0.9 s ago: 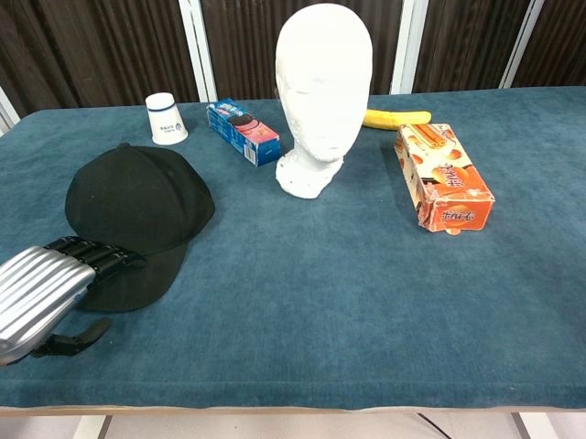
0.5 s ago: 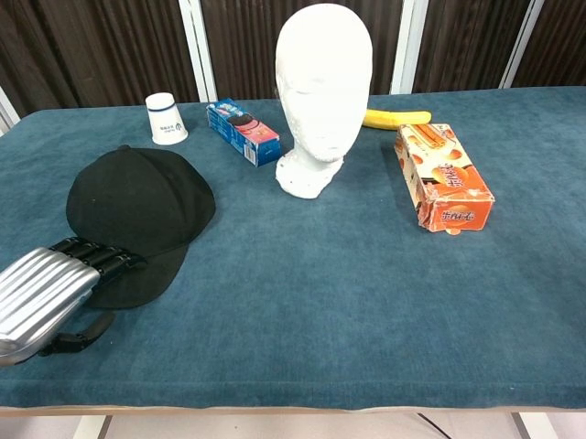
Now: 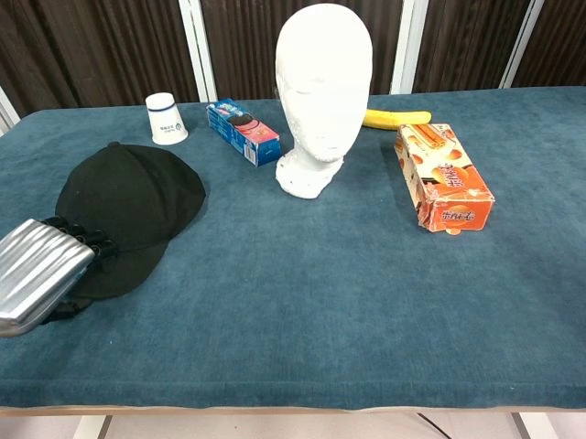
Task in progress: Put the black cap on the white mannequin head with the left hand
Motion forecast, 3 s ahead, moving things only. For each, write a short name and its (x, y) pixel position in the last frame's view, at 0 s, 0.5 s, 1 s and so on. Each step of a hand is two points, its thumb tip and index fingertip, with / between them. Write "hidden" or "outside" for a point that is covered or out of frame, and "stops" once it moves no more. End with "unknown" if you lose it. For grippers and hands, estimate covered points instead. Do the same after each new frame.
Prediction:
black baseball cap: (125, 219) (125, 171) (115, 73) (207, 2) (282, 5) (352, 22) (337, 55)
left robot hand: (97, 293)/(115, 253) (96, 221)/(100, 187) (71, 124)/(54, 102) outside outside (335, 48)/(371, 11) (322, 95)/(383, 20)

